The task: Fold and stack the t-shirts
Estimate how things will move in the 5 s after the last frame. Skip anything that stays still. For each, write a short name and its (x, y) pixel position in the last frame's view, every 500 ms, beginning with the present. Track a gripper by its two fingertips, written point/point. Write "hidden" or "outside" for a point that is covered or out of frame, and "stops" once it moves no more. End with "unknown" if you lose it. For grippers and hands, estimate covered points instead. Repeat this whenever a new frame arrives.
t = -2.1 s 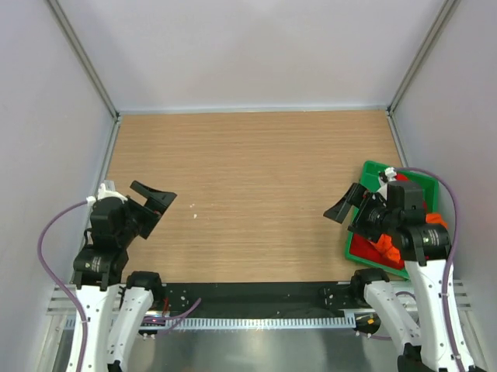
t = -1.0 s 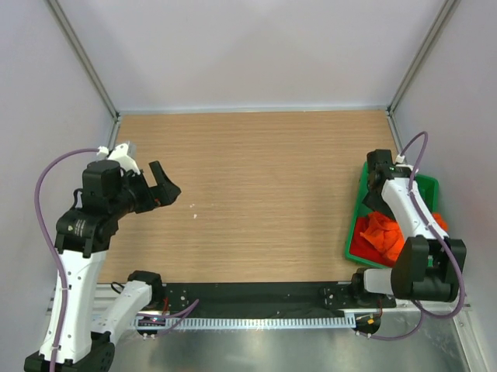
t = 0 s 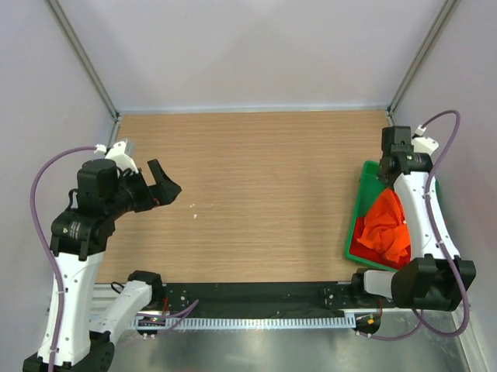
orange t-shirt: (393, 226) (387, 172) (335, 137) (284, 200) (278, 199) (276, 199) (276, 199) (280, 195) (215, 189) (160, 193) (197, 204)
robot's left gripper: (152, 193)/(180, 186) (154, 191)/(181, 185) (148, 193)/(176, 186) (162, 209)/(184, 199) (210, 225)/(231, 217) (207, 260)/(227, 255) (212, 269)/(229, 261) (224, 258)/(225, 258) (182, 148)/(182, 148) (65, 132)/(65, 132) (230, 121)/(230, 121)
robot's right gripper: (392, 184)/(392, 184) (420, 78)/(420, 78) (337, 49)/(337, 49) (252, 203)/(256, 204) (286, 235)/(301, 236) (270, 253)/(289, 255) (258, 253)/(272, 253) (260, 250)/(260, 250) (221, 213)/(221, 213) (181, 231)/(181, 231) (277, 210)/(277, 210)

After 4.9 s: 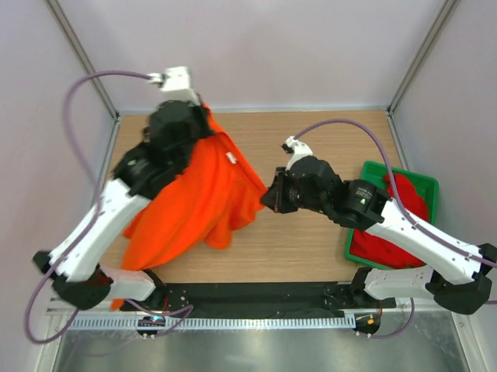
orange t-shirt: (193, 205) (219, 196) (246, 187) (242, 161) (232, 162) (258, 175) (280, 180) (207, 118) (167, 162) (257, 205) (260, 195)
robot's left gripper: (205, 107)/(205, 107) (287, 142)/(287, 142) (272, 109)/(272, 109) (226, 70)/(227, 70) (198, 70)/(198, 70) (276, 119)/(276, 119) (284, 99)/(284, 99) (121, 39)/(121, 39) (173, 33)/(173, 33) (270, 142)/(270, 142) (272, 114)/(275, 114)
robot's right gripper: (262, 201)/(262, 201) (319, 214)/(319, 214) (319, 178)/(319, 178) (289, 182)/(289, 182) (279, 193)/(279, 193) (317, 211)/(317, 211) (327, 196)/(327, 196) (235, 186)/(235, 186) (244, 180)/(244, 180) (317, 210)/(317, 210) (325, 190)/(325, 190)

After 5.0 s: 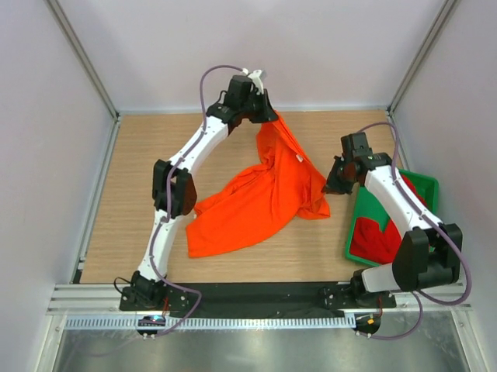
robot's left gripper: (275, 116)/(275, 116) (211, 118)/(235, 112) (189, 208)/(210, 199) (183, 248)/(200, 235) (186, 257)/(199, 245) (196, 250)/(196, 250) (206, 216)/(206, 216) (194, 200)/(208, 191) (204, 212)/(215, 203) (209, 209)/(217, 203) (212, 208)/(218, 204)
robot's right gripper: (326, 192)/(326, 192) (328, 193)/(342, 197) (292, 217)/(308, 217) (286, 246)/(301, 247) (280, 246)/(295, 246) (281, 246)/(296, 246) (284, 243)/(298, 243) (289, 246)/(303, 246) (291, 247)/(304, 248) (297, 243)/(308, 243) (300, 240)/(309, 240)

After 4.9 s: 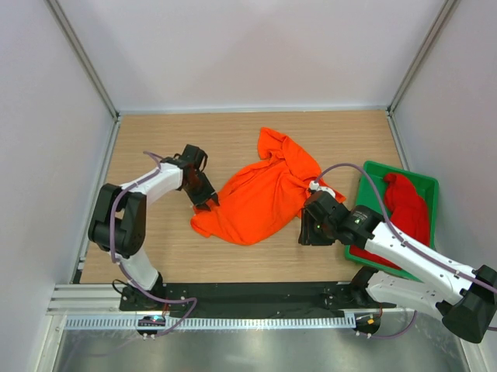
orange t-shirt: (269, 193) (269, 193) (269, 192) (270, 191) (270, 191) (267, 192) (259, 196) (259, 196) (259, 196) (256, 198) (257, 194)
robot's left gripper: (211, 208)/(218, 204) (215, 205)/(215, 205) (200, 213)/(200, 213) (188, 217)/(189, 217) (178, 210)/(178, 210) (162, 198)/(162, 198) (155, 202)/(155, 202) (159, 203)/(159, 203) (164, 203)/(164, 203) (158, 204)/(159, 204) (164, 203)/(164, 203)
robot's right gripper: (300, 240)/(309, 240) (301, 241)/(310, 241) (314, 228)/(329, 232) (319, 208)/(333, 215) (329, 198)/(342, 208) (326, 203)/(335, 210) (324, 204)/(334, 208) (308, 219)/(321, 223) (299, 234)/(309, 235) (315, 235)/(315, 235) (294, 174)/(301, 175)

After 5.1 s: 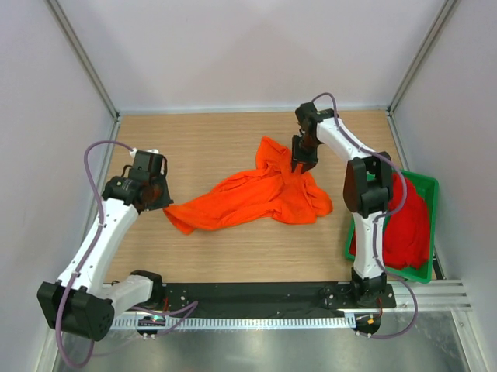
orange t-shirt: (257, 193) (257, 193) (257, 193) (257, 193) (257, 193) (257, 193) (257, 193) (258, 191) (267, 180) (264, 165) (295, 193)
robot's left gripper: (165, 203)/(165, 203) (167, 203)/(167, 203) (168, 204)/(168, 204) (168, 203)/(168, 203) (167, 201)/(168, 201) (168, 201)/(168, 201) (168, 201)/(168, 201) (168, 208)/(169, 208) (153, 204)/(153, 204) (128, 165)/(128, 165) (73, 164)/(73, 164)
robot's right gripper: (293, 172)/(301, 173) (308, 210)/(318, 212) (306, 220)/(315, 221) (309, 220)/(317, 222) (312, 216)/(320, 218) (311, 220)/(319, 221) (311, 219)/(314, 220) (317, 195)/(317, 195) (342, 143)/(342, 143) (375, 76)/(375, 76) (484, 75)/(484, 75)

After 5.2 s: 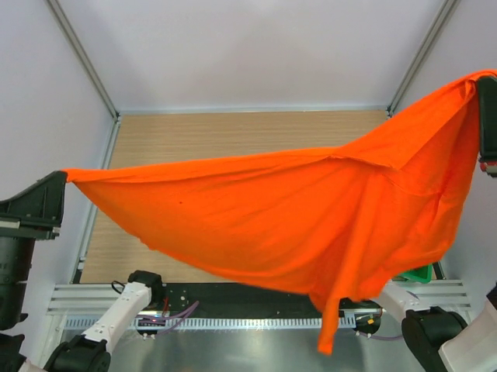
orange t-shirt: (311, 208) (248, 169) (275, 164) (272, 204) (249, 235) (243, 208) (244, 208) (244, 209) (245, 211) (245, 213) (245, 215)
robot's left gripper: (62, 164)/(62, 164) (83, 113)/(83, 113) (49, 131)/(49, 131) (64, 140)/(64, 140) (152, 168)/(152, 168) (157, 148)/(157, 148) (158, 144)/(158, 144) (160, 156)/(160, 156) (160, 173)/(160, 173) (160, 178)/(160, 178) (158, 185)/(158, 185)
robot's right gripper: (483, 65)/(483, 65) (400, 30)/(400, 30) (442, 56)/(442, 56) (439, 63)/(439, 63) (326, 131)/(326, 131) (305, 117)/(305, 117) (300, 110)/(300, 110) (306, 134)/(306, 134) (312, 160)/(312, 160) (316, 170)/(316, 170) (317, 183)/(317, 183)

